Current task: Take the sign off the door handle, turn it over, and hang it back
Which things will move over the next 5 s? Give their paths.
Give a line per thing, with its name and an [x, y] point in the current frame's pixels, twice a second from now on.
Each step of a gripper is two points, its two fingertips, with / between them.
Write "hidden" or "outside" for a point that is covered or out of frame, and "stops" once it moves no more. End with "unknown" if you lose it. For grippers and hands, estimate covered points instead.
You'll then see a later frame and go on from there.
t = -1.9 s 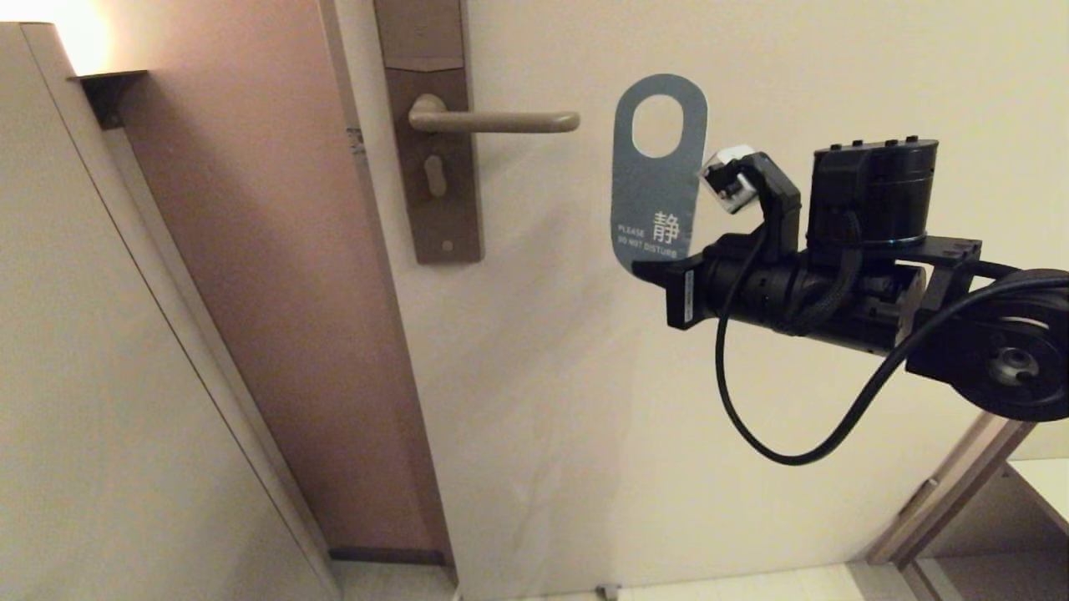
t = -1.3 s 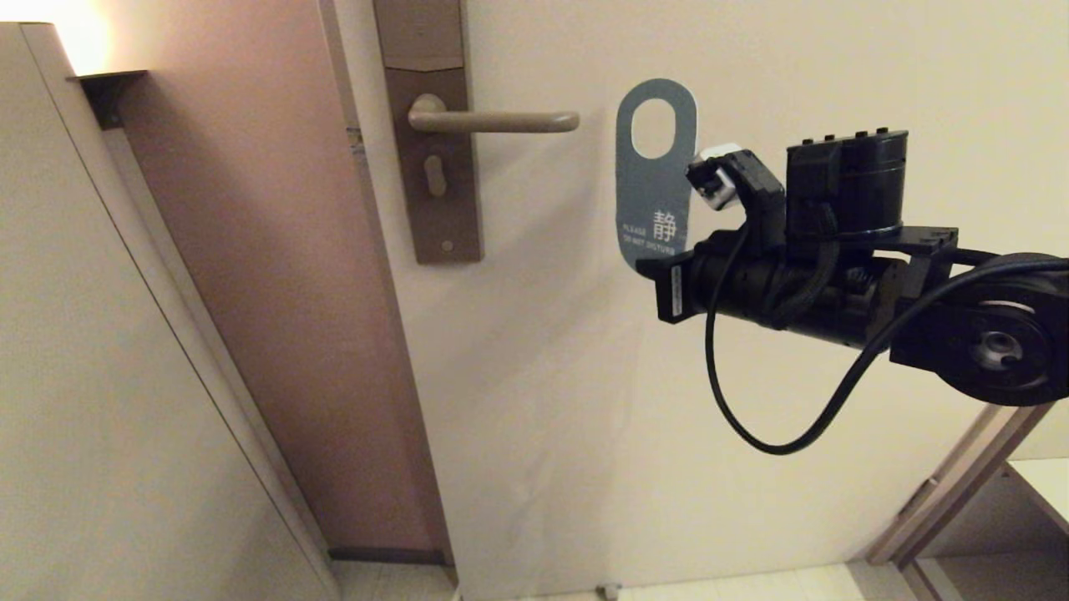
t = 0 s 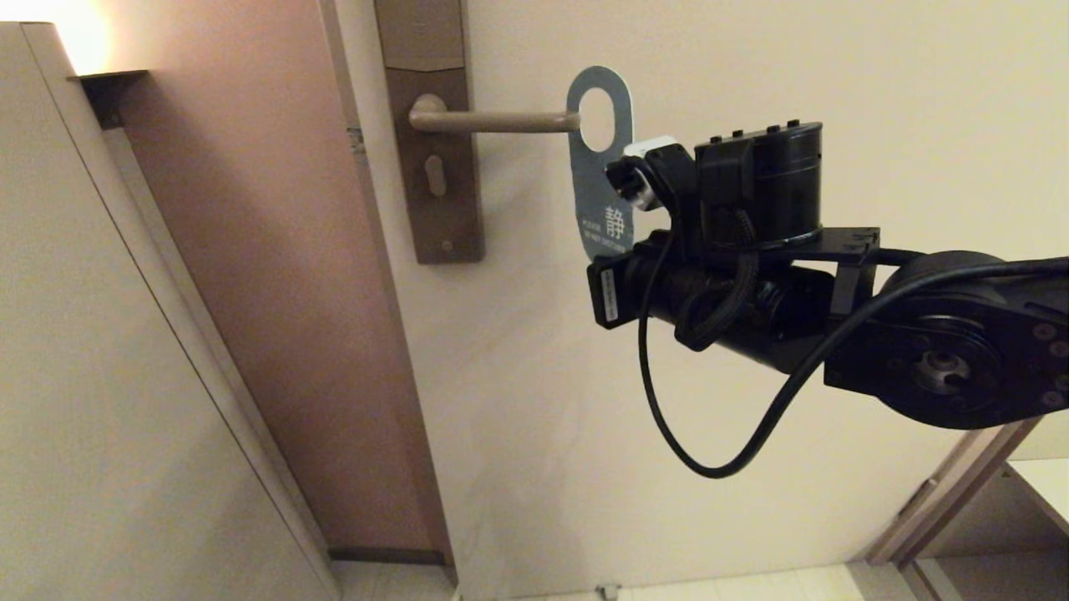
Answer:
two-sided door hanger sign: [603, 172] [590, 173] [571, 169] [565, 170] [559, 176] [527, 175] [498, 175] [473, 178] [466, 184] [476, 188] [490, 192]
robot's right gripper: [597, 255]/[600, 254] [585, 255]/[588, 254] [571, 254]/[574, 253] [568, 256]/[571, 255] [570, 261]/[573, 261] [543, 257]/[546, 256] [502, 248]/[505, 247] [485, 261]/[487, 261] [482, 267]/[485, 266] [478, 269]/[481, 269] [453, 276]/[503, 261]

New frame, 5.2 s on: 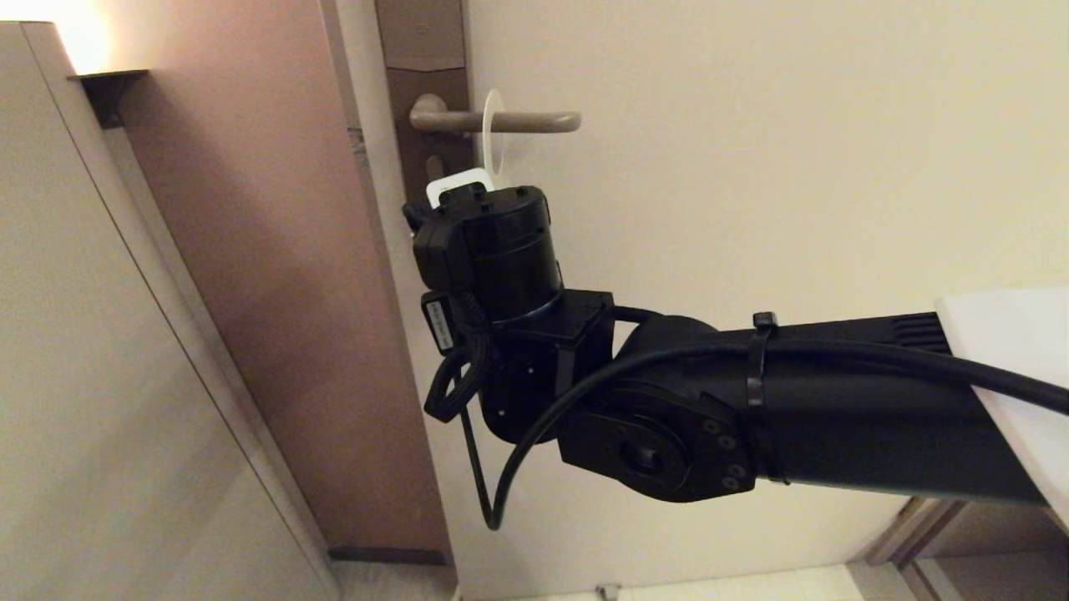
two-sided door hanger sign: [496, 194] [496, 194] [496, 194] [496, 194] [496, 194] [494, 193] [486, 191] [477, 189] [460, 189] [439, 189] [428, 190]
robot's right gripper: [444, 278]/[510, 258] [422, 287]/[515, 258] [451, 296]/[559, 258] [501, 273]/[573, 250] [517, 242]/[519, 242] [486, 228]/[489, 228] [471, 231]/[473, 230] [458, 223]/[460, 223] [436, 207]/[438, 206] [413, 217]/[415, 216] [404, 220]/[406, 219]

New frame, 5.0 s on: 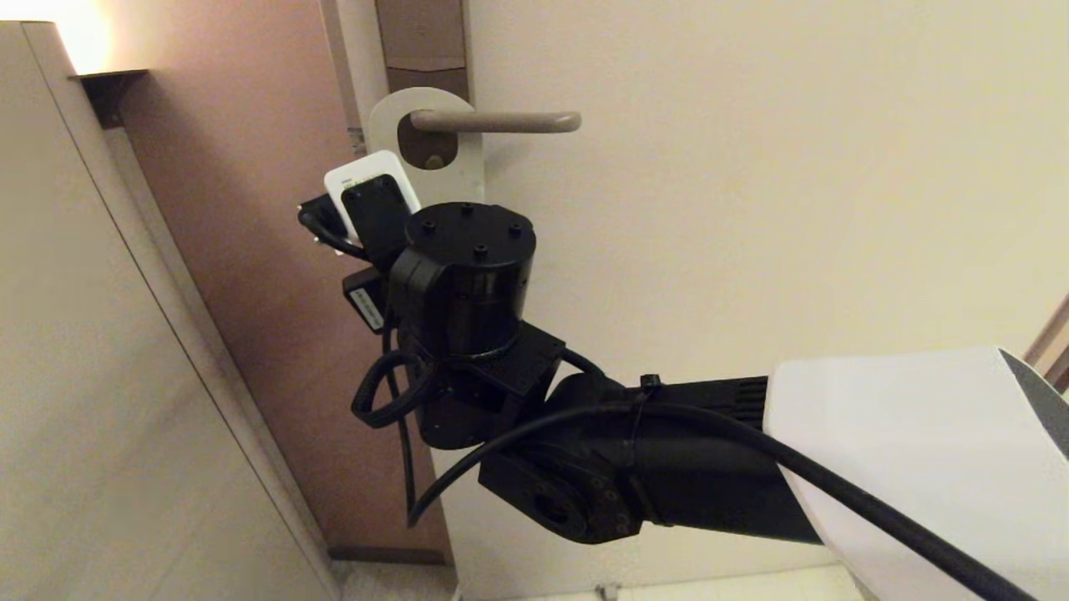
robot's right gripper: [404, 220]/[406, 219] [407, 220]/[409, 219] [435, 220]/[437, 219] [555, 268]/[557, 267] [762, 307]/[764, 306] [899, 380]/[901, 380] [1025, 477]/[1027, 476] [1062, 596]/[1064, 595] outside outside outside

